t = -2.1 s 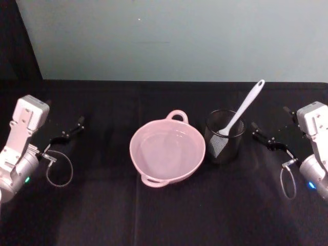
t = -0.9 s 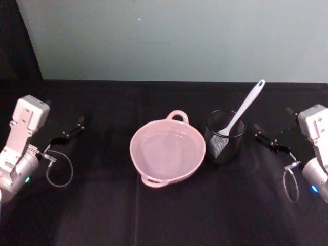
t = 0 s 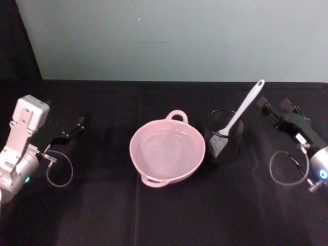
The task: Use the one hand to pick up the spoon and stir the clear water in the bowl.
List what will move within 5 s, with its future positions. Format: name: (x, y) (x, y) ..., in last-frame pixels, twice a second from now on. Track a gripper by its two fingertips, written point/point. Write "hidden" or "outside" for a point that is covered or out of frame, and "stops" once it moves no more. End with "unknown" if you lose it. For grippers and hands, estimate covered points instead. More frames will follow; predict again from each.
white silicone spatula: (236, 120) (236, 120) (236, 120) (236, 117) (237, 110) (233, 101) (233, 101) (235, 96) (207, 83) (180, 105) (171, 128)
robot's right gripper: (260, 101)/(282, 102) (243, 88)/(260, 94) (241, 84)/(253, 90) (245, 86)/(250, 88) (245, 74)/(248, 74) (230, 66)/(233, 64) (228, 66)/(232, 64) (231, 61)/(234, 59) (199, 44)/(203, 42) (166, 68)/(169, 66) (158, 103)/(161, 100)

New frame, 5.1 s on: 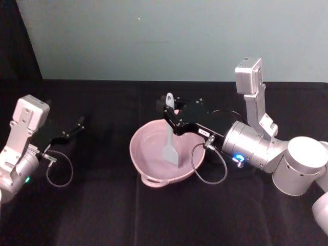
white silicone spatula: (170, 133) (159, 126) (165, 114) (181, 115) (177, 125) (168, 120) (160, 111) (180, 113) (168, 124) (158, 124) (165, 115)
robot's right gripper: (158, 105)/(161, 102) (148, 101)/(151, 98) (155, 83)/(158, 80) (176, 83)/(179, 81) (170, 96)/(174, 93) (148, 96)/(151, 93) (150, 81)/(154, 79) (172, 83)/(176, 81) (164, 99)/(167, 97) (145, 96)/(148, 94) (154, 82)/(157, 80)

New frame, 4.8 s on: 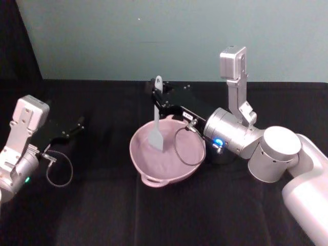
white silicone spatula: (156, 116) (178, 113) (175, 127) (155, 129) (149, 117) (168, 114) (179, 117) (163, 125) (154, 124) (157, 126) (159, 129)
robot's right gripper: (147, 86)/(150, 84) (171, 83)/(174, 81) (166, 97)/(170, 95) (145, 99)/(149, 97) (137, 88)/(140, 86) (160, 77)/(163, 75) (171, 88)/(174, 86) (149, 100)/(153, 97) (145, 87)/(149, 84) (165, 81)/(169, 79) (164, 95)/(167, 93)

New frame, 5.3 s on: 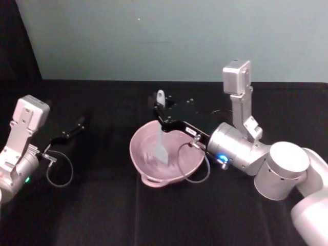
white silicone spatula: (160, 130) (160, 119) (167, 112) (174, 118) (168, 125) (170, 115) (196, 81) (236, 80) (237, 102) (235, 111) (235, 115)
robot's right gripper: (150, 101)/(153, 99) (138, 90)/(141, 88) (159, 79)/(162, 77) (169, 89)/(172, 87) (154, 97)/(158, 95) (159, 82)/(162, 80) (193, 38)/(197, 36) (238, 43)/(242, 41) (242, 68)/(246, 68) (247, 75)/(249, 76) (244, 84)/(246, 84)

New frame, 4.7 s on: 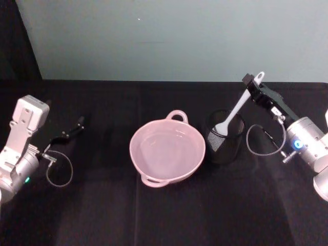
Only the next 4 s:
robot's right gripper: (245, 79)/(248, 79) (244, 84)/(246, 85) (243, 83)/(253, 86) (245, 90)/(263, 94) (265, 115)/(289, 117) (257, 121)/(287, 108) (254, 118)/(283, 103) stops

